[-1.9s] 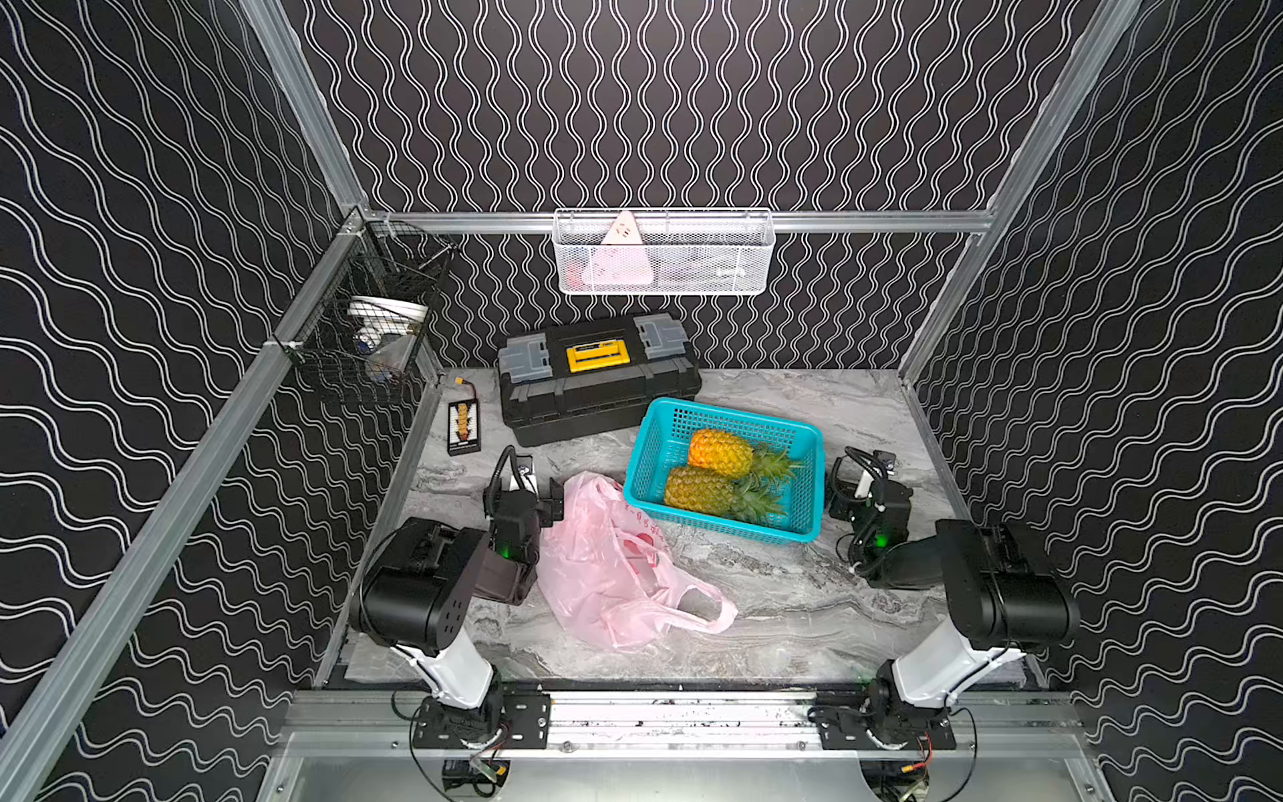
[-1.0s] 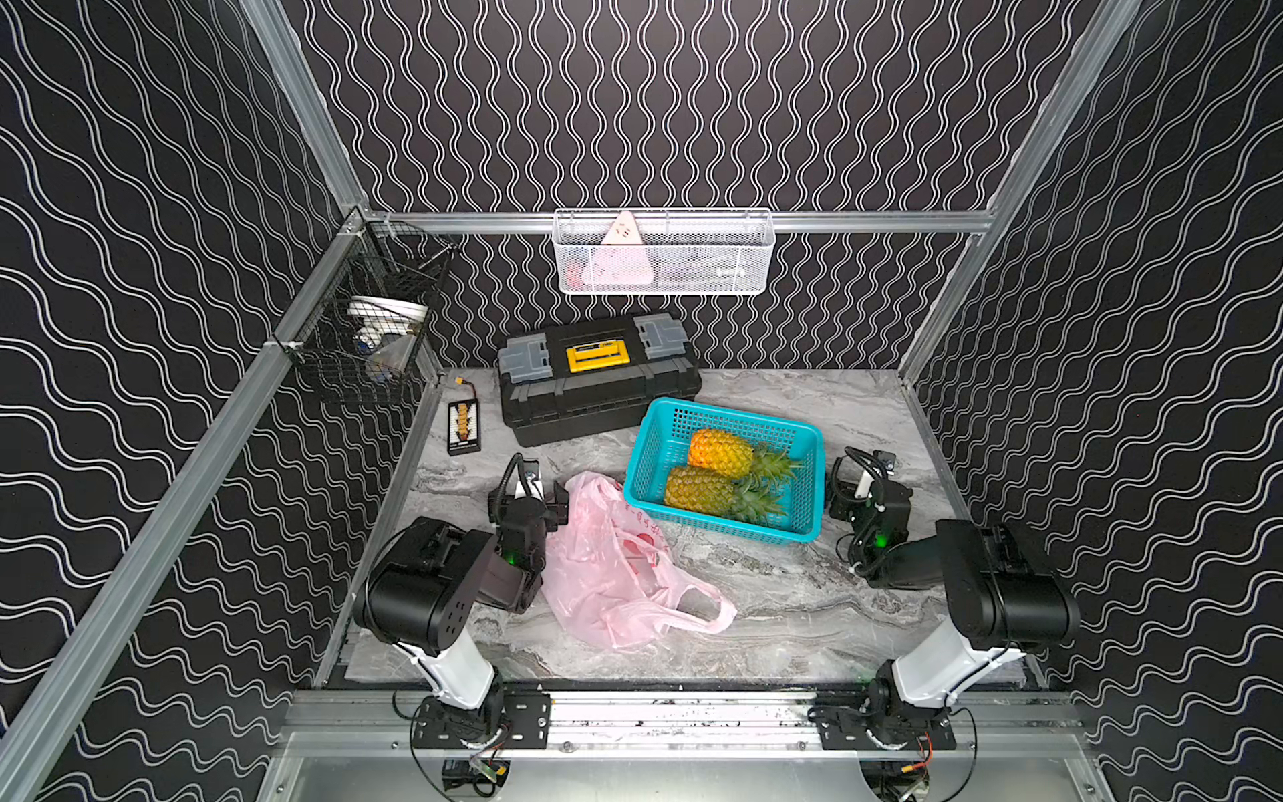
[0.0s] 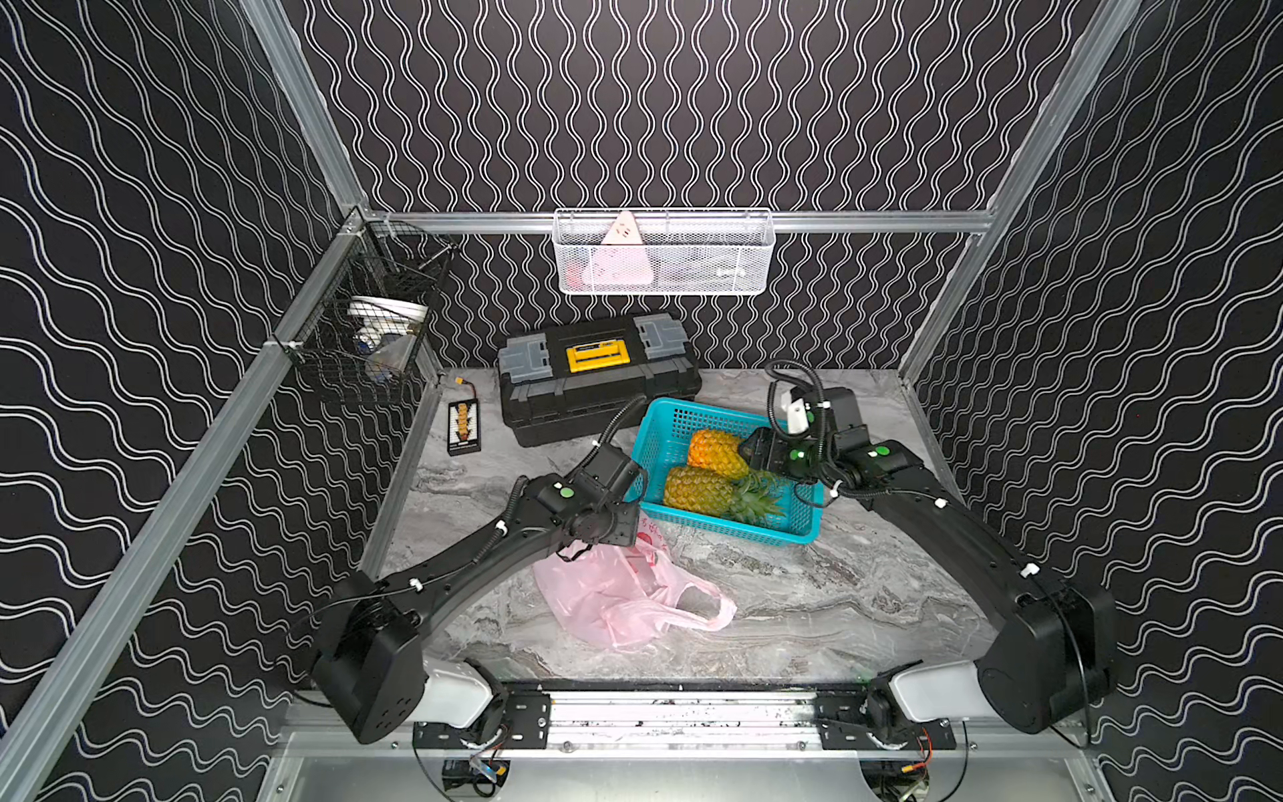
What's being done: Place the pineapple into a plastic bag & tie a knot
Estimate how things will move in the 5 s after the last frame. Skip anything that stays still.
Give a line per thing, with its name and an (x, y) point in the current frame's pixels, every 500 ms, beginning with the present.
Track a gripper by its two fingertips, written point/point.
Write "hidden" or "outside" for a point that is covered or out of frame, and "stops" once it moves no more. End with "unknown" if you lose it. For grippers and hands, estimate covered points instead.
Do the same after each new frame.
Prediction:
pink plastic bag: (618, 573) (618, 577) (612, 577) (596, 573) (597, 571) (607, 557) (609, 553) (597, 555) (587, 547) (593, 539) (597, 534)
teal plastic basket: (724, 469) (724, 469) (719, 472) (708, 484) (708, 485) (730, 489) (730, 489) (732, 489) stops
greenish-yellow pineapple: (718, 495) (718, 495) (700, 494) (684, 500) (684, 501) (708, 467) (649, 489) (641, 539) (625, 509) stops
orange-yellow pineapple: (740, 457) (740, 457) (733, 458) (724, 468) (724, 469) hidden hidden (756, 467) (756, 461) (728, 516) (746, 496)
robot's left gripper: (597, 522)/(632, 527) (609, 551)/(618, 552) (595, 543)/(597, 543) (582, 541)/(584, 541) (590, 534)/(591, 534) (598, 521)/(600, 521) (602, 511)/(603, 511) (593, 520)/(595, 521) (604, 523)/(605, 523) (611, 511)/(613, 511) (615, 497)/(616, 497)
robot's right gripper: (739, 449)/(772, 459) (712, 471)/(753, 474) (679, 493)/(720, 483) (663, 507)/(699, 494) (671, 523)/(700, 516) (694, 475)/(712, 472) (645, 500)/(662, 499) (629, 549)/(647, 551) (600, 510)/(613, 522) (589, 497)/(601, 513) (596, 501)/(611, 514)

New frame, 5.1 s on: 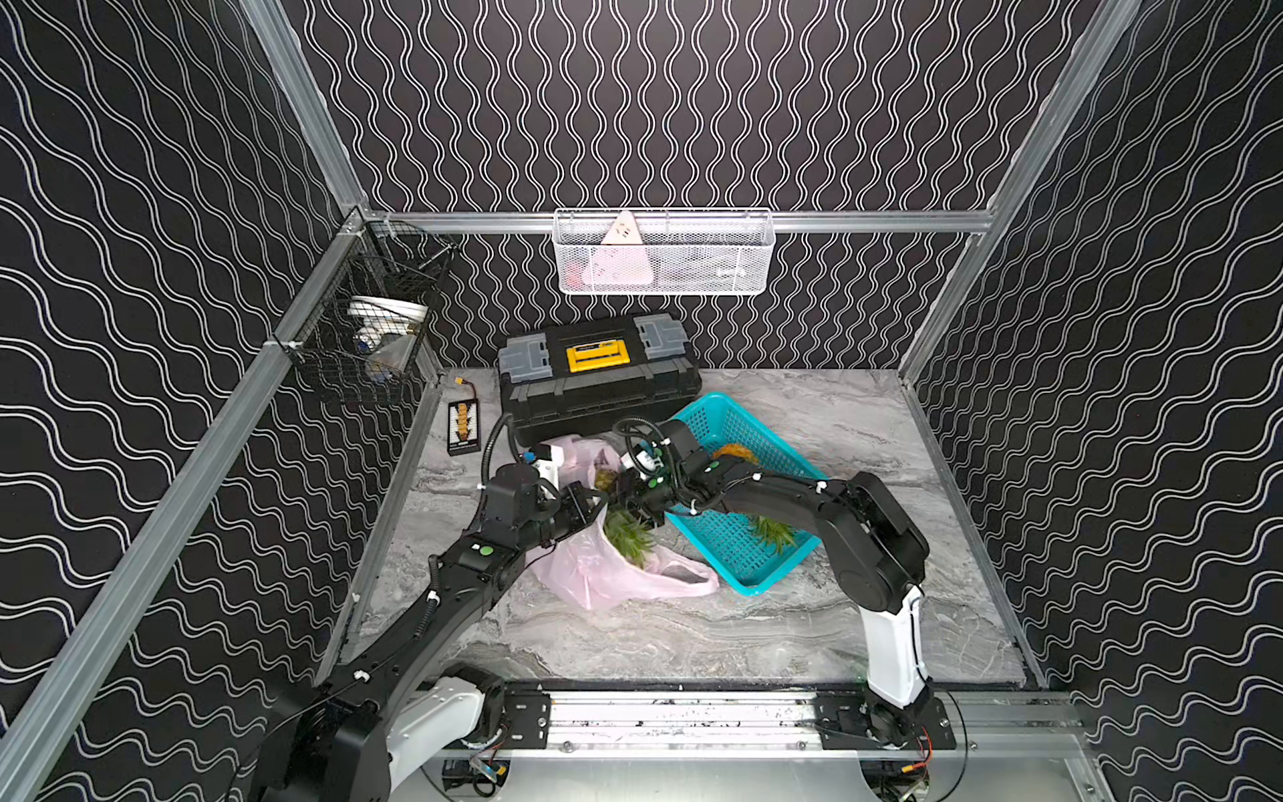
pink plastic bag: (597, 533) (585, 531) (584, 533) (583, 533) (583, 531) (583, 527) (581, 529) (577, 515) (578, 505) (587, 505) (576, 507)
greenish-yellow pineapple: (618, 511) (595, 527) (591, 530) (589, 531) (589, 531) (591, 531) (591, 531) (587, 515) (587, 507) (601, 505) (603, 504)
orange-yellow pineapple: (750, 491) (754, 527) (754, 516) (749, 513) (742, 515) (638, 523) (591, 517) (580, 508) (577, 504) (585, 502) (540, 531)
robot's left gripper: (607, 497)/(608, 496) (582, 501)/(584, 501) (570, 512)/(571, 511) (570, 510)/(572, 509) (568, 509)/(569, 509) (568, 501)/(569, 500) (548, 512)/(549, 511) (575, 498)/(577, 498) (579, 494)/(581, 494) (557, 489)/(558, 488) (532, 475)/(553, 465)
robot's right gripper: (594, 509)/(609, 522) (580, 514)/(614, 535) (706, 452)/(746, 470) (713, 483)/(756, 490) (725, 489)/(739, 493) (616, 495)/(633, 498) (565, 494)/(580, 503) (554, 470)/(573, 479) (547, 452)/(576, 467) (565, 460)/(603, 475) (586, 450)/(625, 455)

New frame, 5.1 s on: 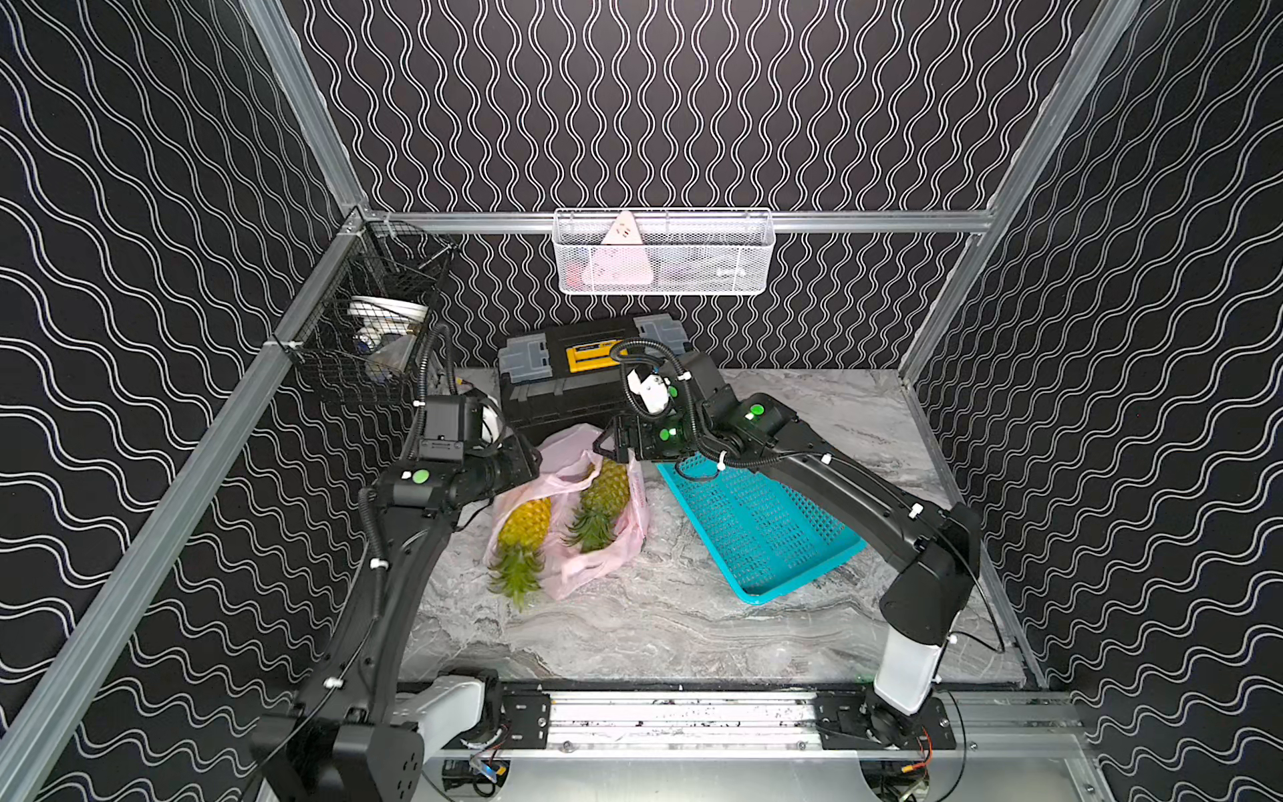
pink plastic bag: (571, 507) (573, 507) (575, 505) (578, 502) (583, 494) (588, 466) (607, 456) (608, 488) (624, 477) (640, 465) (661, 475)
teal plastic basket: (760, 503) (760, 503) (760, 503) (760, 503) (760, 503) (760, 503) (760, 503) (763, 502) (819, 483) (874, 464) (892, 457)
robot's left gripper: (519, 466)/(542, 456) (546, 550)/(569, 542) (561, 606)/(599, 595) (566, 579)/(607, 566) (557, 509)/(559, 508) (486, 376)/(489, 375) (468, 333)/(471, 332) (534, 407)/(537, 407) (584, 411)/(586, 411) (585, 459)/(586, 459) (580, 442)/(581, 442)
robot's right gripper: (595, 448)/(634, 448) (582, 479)/(623, 470) (569, 481)/(611, 471) (573, 473)/(597, 473) (590, 452)/(592, 452) (675, 343)/(676, 343) (754, 344)/(756, 345) (722, 404)/(723, 405) (792, 342)/(793, 343) (752, 402)/(753, 403) (747, 384)/(748, 385)

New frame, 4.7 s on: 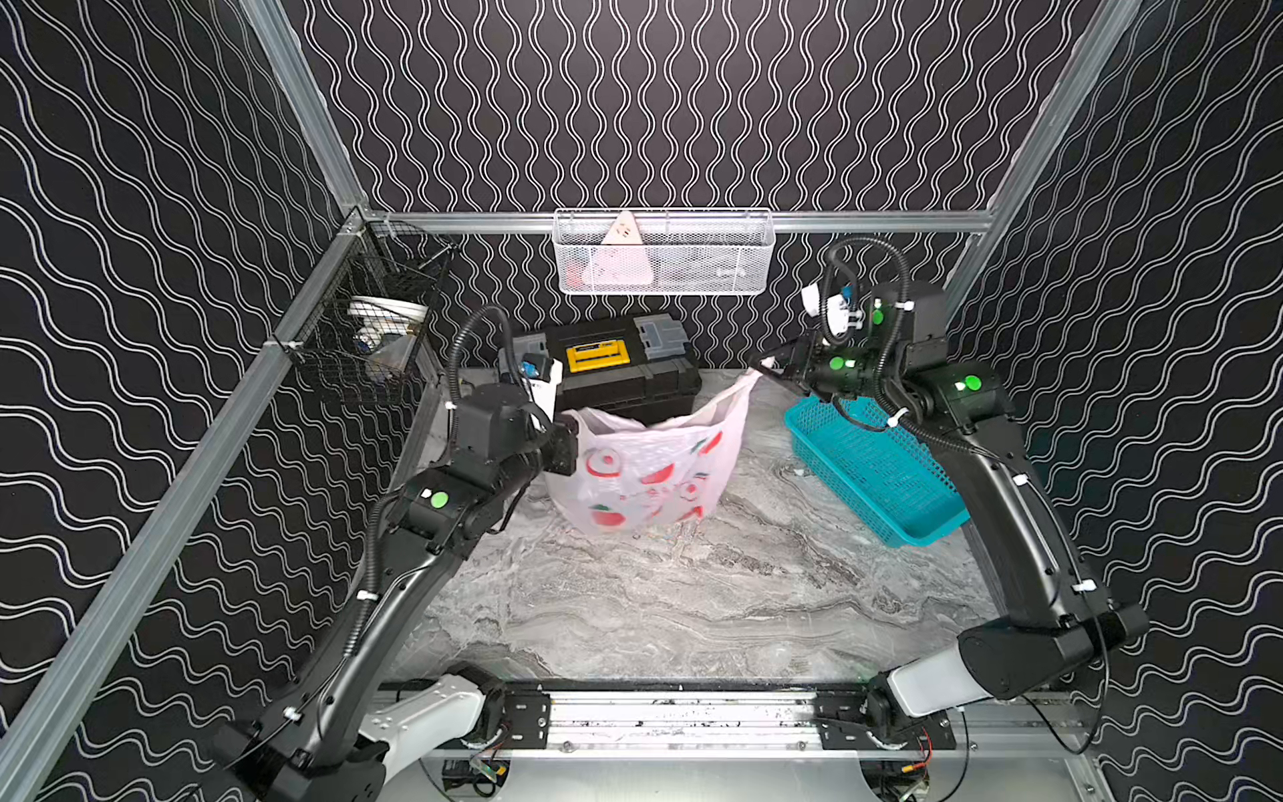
pink plastic bag: (645, 461) (669, 481) (673, 494) (672, 504) (669, 507) (657, 513) (639, 525) (628, 533) stops
greenish-yellow pineapple: hidden hidden hidden (664, 509) (662, 511) (653, 517) (635, 531) (619, 543) stops
robot's left gripper: (574, 419)/(576, 420) (578, 416)/(580, 417) (594, 442)/(596, 443) (595, 441)/(596, 442) (602, 443)/(604, 444) (585, 423)/(619, 436) (549, 462)/(592, 468) (507, 447)/(558, 445) (484, 451)/(530, 438) (466, 444)/(510, 425) (456, 387)/(477, 362)
robot's right gripper: (750, 361)/(751, 362) (766, 356)/(767, 357) (749, 389)/(770, 401) (678, 404)/(703, 395) (600, 470)/(627, 453) (592, 463)/(596, 461) (608, 432)/(609, 431) (608, 438)/(629, 432) (652, 415)/(695, 407) (650, 417)/(677, 405) (499, 555)/(528, 516)

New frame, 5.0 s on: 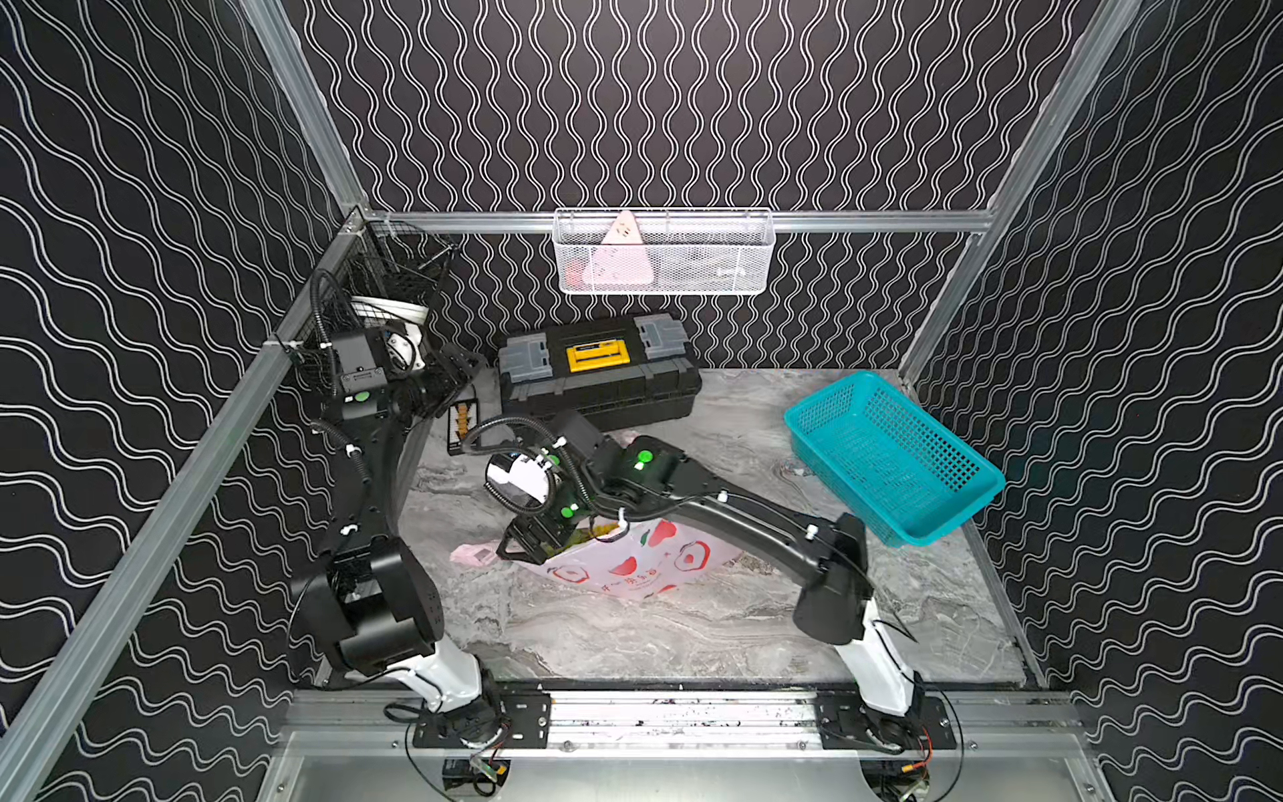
pink plastic bag: (628, 529) (628, 529) (638, 517) (652, 513) (667, 510) (676, 509) (674, 511) (674, 511) (674, 484) (657, 476) (644, 461)
greenish-yellow pineapple: (619, 543) (620, 543) (664, 527) hidden hidden (668, 501) (668, 501) (668, 501) hidden (654, 483) hidden
orange-yellow pineapple: (599, 547) hidden (631, 529) hidden hidden hidden hidden hidden hidden hidden hidden
robot's left gripper: (456, 387)/(477, 362) (460, 388)/(479, 367) (460, 394)/(479, 373) (542, 412)/(575, 405) (601, 411)/(621, 412) (619, 431)/(636, 426) (631, 421)/(632, 421) (630, 419)/(631, 419) (629, 370)/(630, 370) (659, 411)/(659, 411) (667, 340)/(668, 340)
robot's right gripper: (499, 555)/(528, 516) (493, 574)/(518, 543) (557, 489)/(557, 488) (606, 416)/(606, 416) (605, 459)/(605, 458) (595, 469)/(596, 468) (603, 462)/(617, 456) (679, 425)/(728, 406) (723, 381)/(726, 380) (772, 396)/(773, 396) (729, 386)/(731, 387)

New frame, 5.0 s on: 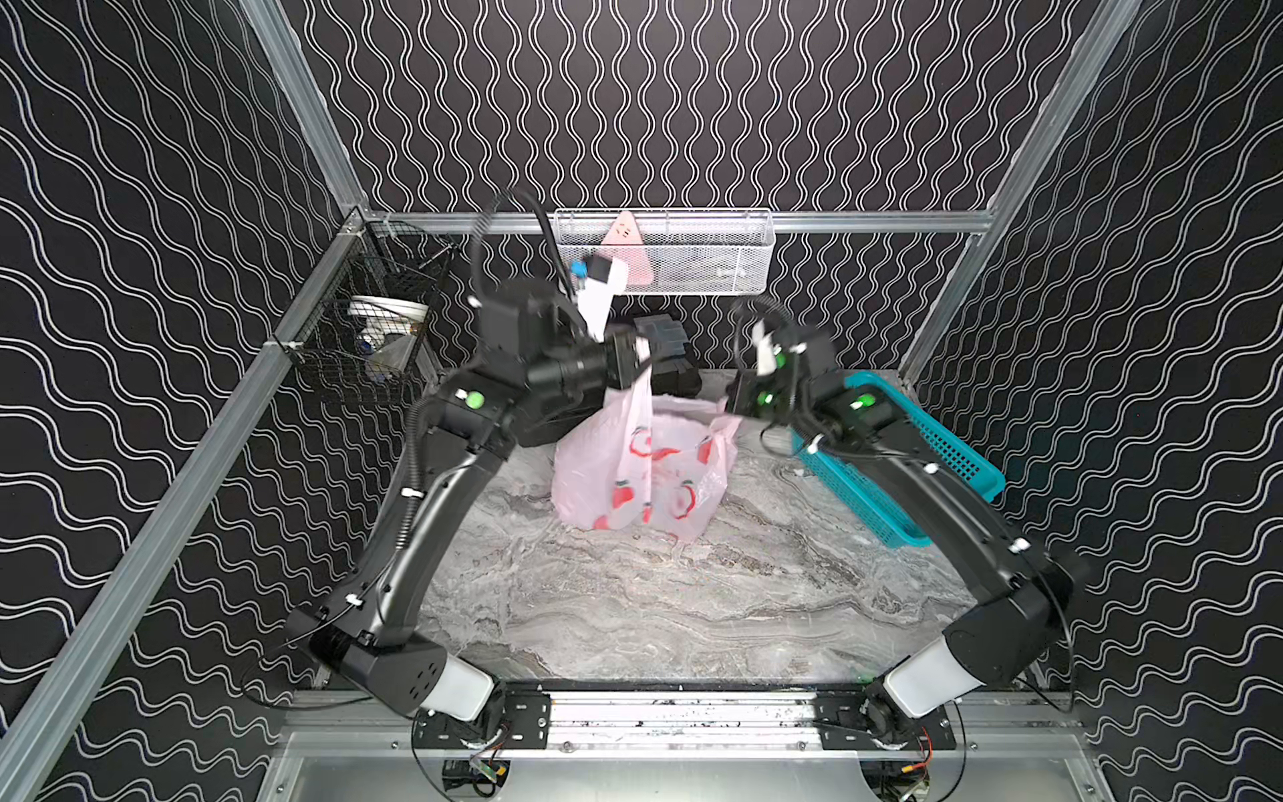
pink plastic bag: (644, 461) (689, 529) (708, 531) (700, 479) (708, 502) stops
greenish-yellow pineapple: hidden hidden (731, 525) (712, 475) hidden hidden hidden hidden hidden hidden hidden
orange-yellow pineapple: hidden hidden hidden (678, 477) (698, 515) hidden hidden hidden hidden hidden hidden
robot's left gripper: (666, 340)/(668, 340) (646, 450)/(647, 450) (643, 404)/(644, 404) (636, 414)/(637, 415) (637, 432)/(638, 432) (633, 416)/(659, 429) (561, 405)/(598, 411) (563, 411)/(596, 414) (586, 403)/(620, 414) (661, 377)/(672, 398) (671, 415)/(689, 432)
robot's right gripper: (729, 386)/(731, 386) (766, 421)/(767, 421) (777, 371)/(778, 371) (787, 370)/(789, 371) (770, 400)/(771, 400) (724, 353)/(755, 354) (639, 394)/(673, 387) (632, 397)/(655, 390) (649, 376)/(650, 375) (652, 382)/(653, 381) (658, 370)/(659, 370)

